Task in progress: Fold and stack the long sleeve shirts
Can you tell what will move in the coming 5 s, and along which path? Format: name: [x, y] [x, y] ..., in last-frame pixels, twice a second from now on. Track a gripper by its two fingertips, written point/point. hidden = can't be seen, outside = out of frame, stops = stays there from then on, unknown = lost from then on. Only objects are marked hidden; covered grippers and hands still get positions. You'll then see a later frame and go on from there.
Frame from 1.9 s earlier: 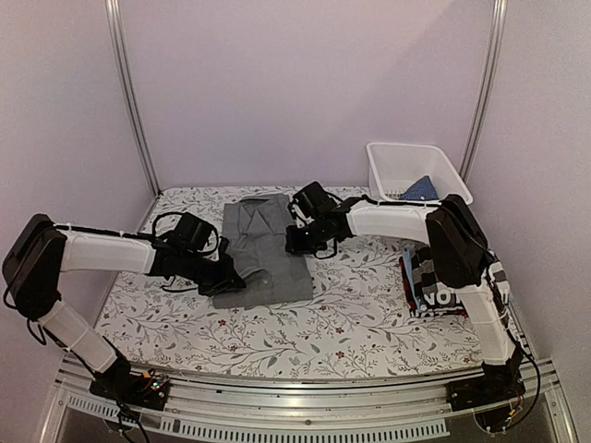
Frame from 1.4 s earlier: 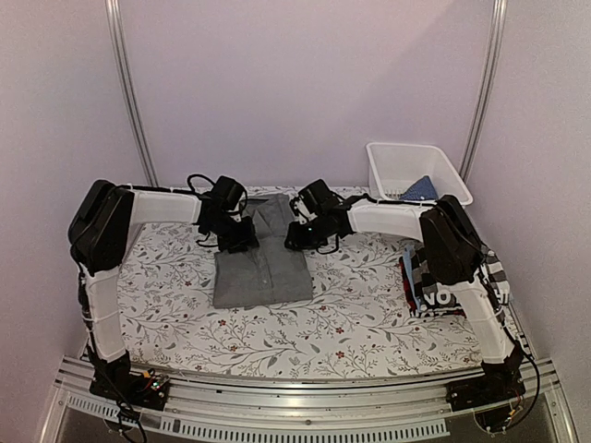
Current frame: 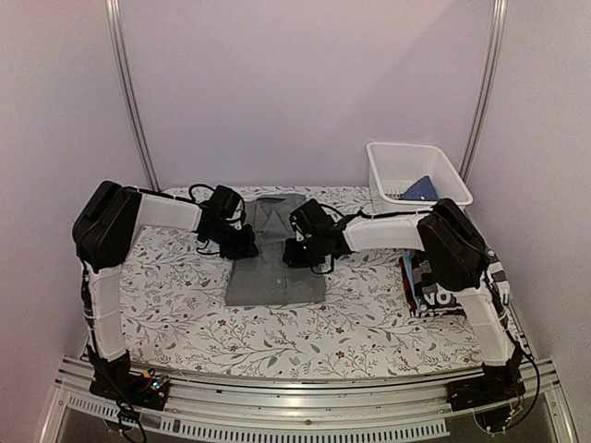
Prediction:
grey button-up shirt: [275, 253] [291, 281] [292, 283] [291, 280] [291, 279] [291, 279] [291, 279] [291, 279] [291, 277] [290, 274] [290, 271]
robot's left gripper: [254, 255]/[258, 253] [255, 285]/[262, 283] [258, 256]/[264, 254] [255, 235]/[260, 233] [255, 230]/[259, 228] [255, 230]/[259, 228] [251, 222]/[257, 220] [278, 236]/[283, 233] [281, 242]/[285, 240] [274, 226]/[281, 222] [266, 309]/[274, 306]
robot's right gripper: [285, 260]/[295, 260] [305, 287]/[318, 288] [295, 265]/[308, 264] [307, 274]/[320, 273] [290, 224]/[304, 223] [309, 224]/[316, 225] [312, 222]/[319, 224] [309, 213]/[320, 214] [322, 251]/[334, 251] [319, 286]/[331, 285] [314, 299]/[325, 298]

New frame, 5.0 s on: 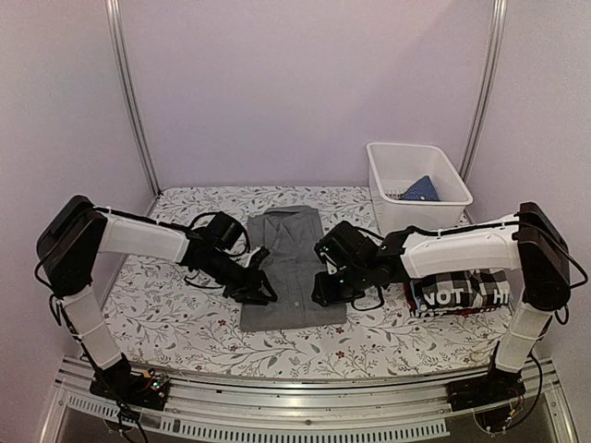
grey button-up shirt: [290, 271] [288, 273] [287, 274] [287, 274] [286, 274] [286, 275] [283, 276] [278, 270] [281, 250] [278, 310] [278, 302]
robot's left gripper: [268, 301]/[276, 298] [254, 325]/[262, 323] [234, 323]/[243, 321] [235, 335]/[241, 333] [235, 335]/[238, 334] [235, 334]/[237, 334] [233, 335]/[233, 335] [227, 305]/[227, 305] [247, 242]/[247, 242] [244, 293]/[244, 293] [237, 283]/[237, 283]
robot's right gripper: [313, 298]/[324, 297] [322, 326]/[333, 324] [337, 335]/[348, 334] [337, 329]/[348, 328] [338, 326]/[349, 326] [335, 327]/[342, 327] [334, 330]/[334, 330] [323, 299]/[323, 299] [309, 229]/[309, 229] [314, 294]/[314, 294] [320, 281]/[320, 281]

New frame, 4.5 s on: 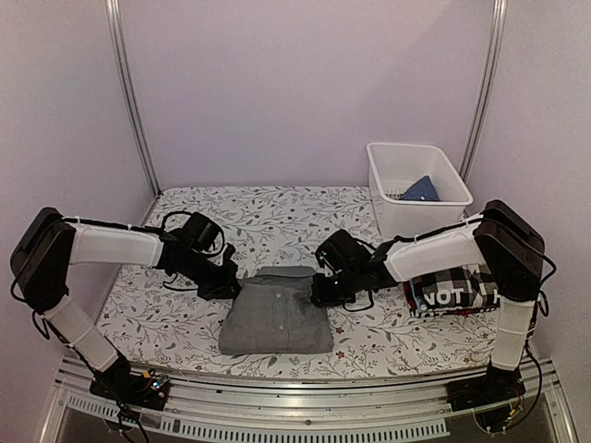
grey button-up shirt: [278, 314] [278, 301] [279, 288] [284, 278] [285, 272] stops
robot's left gripper: [242, 294]/[242, 294] [237, 280]/[237, 280] [241, 253]/[241, 253] [248, 232]/[248, 232] [239, 216]/[253, 210] [249, 255]/[252, 254] [262, 273]/[263, 272] [255, 281]/[256, 280] [254, 283]/[255, 282] [263, 238]/[265, 238] [264, 241]/[265, 241]
robot's right gripper: [314, 298]/[314, 298] [320, 281]/[321, 281] [328, 259]/[328, 259] [330, 250]/[331, 250] [323, 224]/[339, 227] [271, 270]/[280, 269] [281, 280]/[288, 280] [286, 257]/[296, 257] [316, 250]/[324, 251] [315, 241]/[325, 241] [292, 233]/[302, 233]

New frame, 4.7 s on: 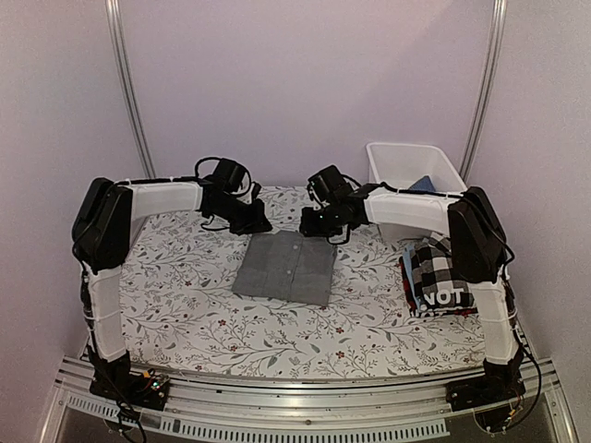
grey button-up shirt: [285, 269] [287, 269] [286, 287] [281, 325] [278, 339] [278, 339] [279, 337] [280, 322] [282, 304] stops
robot's left gripper: [268, 229]/[270, 228] [263, 240]/[264, 240] [254, 261]/[255, 261] [231, 285]/[234, 284] [225, 295]/[232, 292] [229, 306]/[237, 303] [237, 305]/[237, 305] [238, 280]/[238, 280] [238, 267]/[238, 267] [227, 255]/[240, 250] [236, 295]/[241, 294]
robot's right gripper: [301, 230]/[312, 230] [294, 246]/[303, 245] [290, 259]/[301, 257] [281, 308]/[294, 305] [308, 293]/[323, 292] [318, 301]/[333, 300] [325, 306]/[332, 305] [334, 290]/[334, 290] [333, 268]/[333, 268] [330, 256]/[344, 257] [281, 299]/[291, 297]

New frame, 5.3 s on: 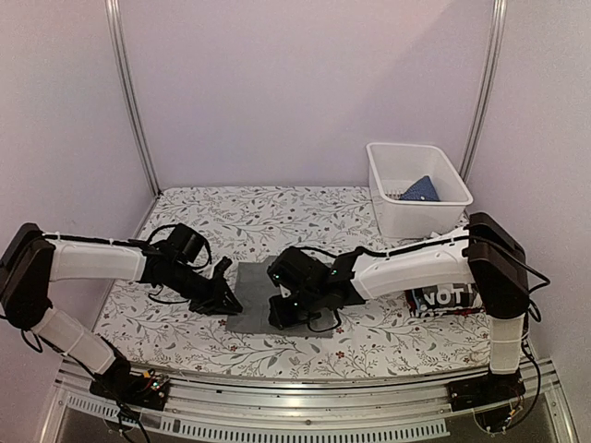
grey button-up shirt: [282, 298] [282, 298] [282, 298] [282, 298] [282, 298] [282, 298] [280, 298] [271, 294] [253, 279] [237, 263] [222, 250]
robot's left gripper: [238, 312]/[242, 310] [240, 326]/[242, 325] [238, 330]/[240, 329] [233, 300]/[237, 298] [226, 289]/[234, 285] [227, 297]/[237, 294] [241, 300]/[245, 298] [230, 282]/[230, 282] [218, 263]/[218, 263] [221, 248]/[221, 248] [232, 221]/[232, 221]
robot's right gripper: [271, 321]/[280, 319] [273, 321]/[283, 319] [311, 334]/[320, 333] [306, 312]/[316, 311] [319, 292]/[328, 292] [323, 302]/[331, 301] [322, 304]/[331, 303] [319, 300]/[329, 300] [291, 276]/[294, 276] [277, 283]/[278, 283] [220, 283]/[221, 283]

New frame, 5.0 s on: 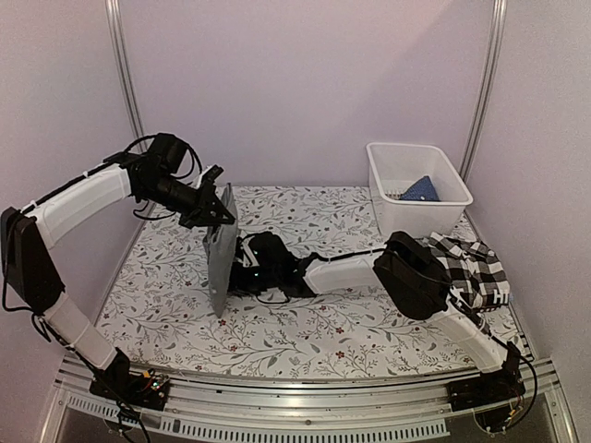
grey button-up shirt: [222, 251] [228, 253] [238, 261] [268, 281] [269, 281] [269, 281] [272, 288] [280, 297] stops
robot's left gripper: [233, 222]/[233, 222] [237, 226]/[237, 225] [258, 237]/[259, 236] [287, 250]/[306, 245] [217, 276]/[233, 269] [227, 287]/[237, 281] [232, 279]/[234, 278] [228, 293]/[236, 290] [244, 285]/[244, 285] [232, 290]/[238, 288] [228, 301]/[237, 298]
robot's right gripper: [218, 284]/[219, 284] [229, 287]/[232, 288] [270, 258]/[281, 260] [303, 243]/[322, 247] [306, 283]/[324, 284] [299, 283]/[314, 283] [307, 281]/[307, 281] [322, 298]/[339, 298] [282, 261]/[295, 261] [291, 273]/[304, 274] [296, 253]/[314, 254]

